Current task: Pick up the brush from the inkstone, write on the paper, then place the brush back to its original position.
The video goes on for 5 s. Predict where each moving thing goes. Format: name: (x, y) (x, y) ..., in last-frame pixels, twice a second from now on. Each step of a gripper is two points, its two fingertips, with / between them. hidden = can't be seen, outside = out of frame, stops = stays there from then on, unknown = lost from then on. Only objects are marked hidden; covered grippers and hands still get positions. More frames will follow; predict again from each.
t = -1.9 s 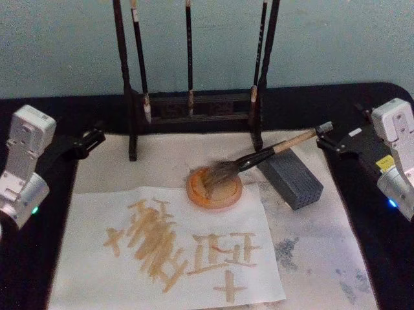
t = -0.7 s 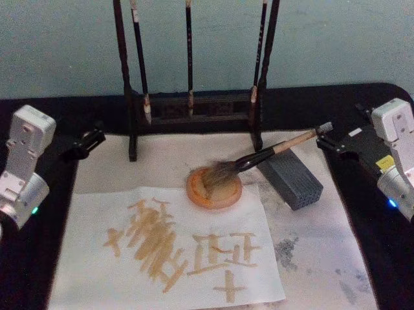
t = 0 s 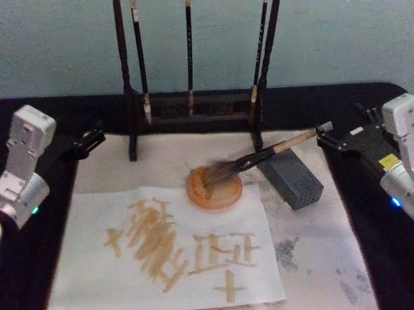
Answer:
robot's right gripper: (319, 130)/(356, 110) (326, 132)/(363, 118) (328, 136)/(357, 133) (338, 132)/(355, 144) (338, 132)/(348, 152) (328, 129)/(336, 150) (317, 128)/(323, 150) (307, 130)/(311, 153) (303, 126)/(307, 149) (303, 123)/(307, 145) (303, 123)/(307, 145)

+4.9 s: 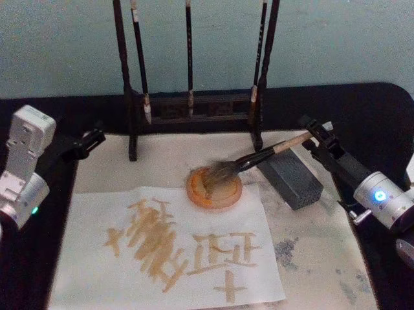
large calligraphy brush with wooden handle: (264, 154) (264, 154) (264, 153) (264, 153) (265, 151) (268, 144) (267, 140) (250, 155) (225, 171) (200, 180) (207, 183)
robot's right gripper: (303, 123)/(308, 145) (303, 126)/(306, 142) (305, 133)/(306, 137) (306, 133)/(306, 137) (307, 132)/(307, 136) (314, 124)/(314, 128) (313, 115)/(314, 118) (283, 122)/(286, 124) (246, 138)/(250, 136) (221, 147)/(225, 145) (228, 150)/(232, 148)

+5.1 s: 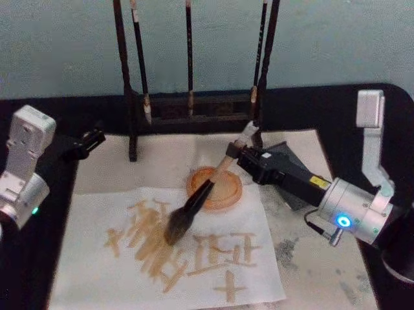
large calligraphy brush with wooden handle: (209, 183) (230, 184) (249, 180) (223, 176) (205, 188) (217, 192) (237, 193) (243, 177) (208, 183) (212, 192) (236, 189)
robot's right gripper: (234, 150)/(238, 148) (256, 152)/(260, 151) (279, 150)/(282, 149) (256, 138)/(259, 136) (226, 155)/(229, 153) (236, 162)/(240, 160) (263, 163)/(268, 161) (271, 145)/(275, 143) (233, 151)/(237, 149) (236, 159)/(240, 157) (266, 156)/(269, 155)

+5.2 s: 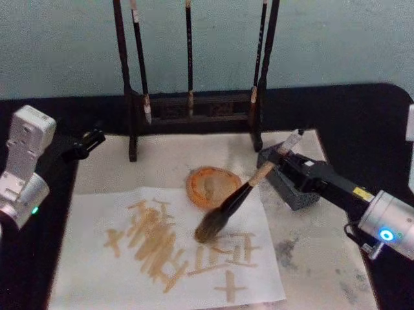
large calligraphy brush with wooden handle: (246, 188) (250, 171) (245, 146) (254, 138) (263, 141) (268, 148) (268, 152) (267, 154) (267, 157) stops
robot's right gripper: (275, 156)/(278, 155) (282, 140)/(285, 139) (282, 113)/(284, 114) (295, 111)/(297, 113) (305, 118)/(306, 121) (308, 128)/(309, 131) (308, 132)/(310, 135) (307, 138)/(309, 141) (308, 139)/(309, 142) (305, 134)/(311, 146) (309, 133)/(319, 152)

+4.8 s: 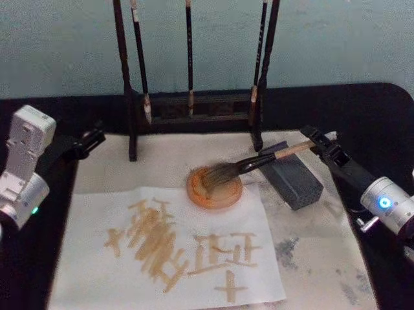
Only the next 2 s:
robot's right gripper: (307, 132)/(315, 150) (313, 137)/(325, 156) (317, 141)/(338, 154) (304, 148)/(337, 146) (273, 159)/(307, 145)

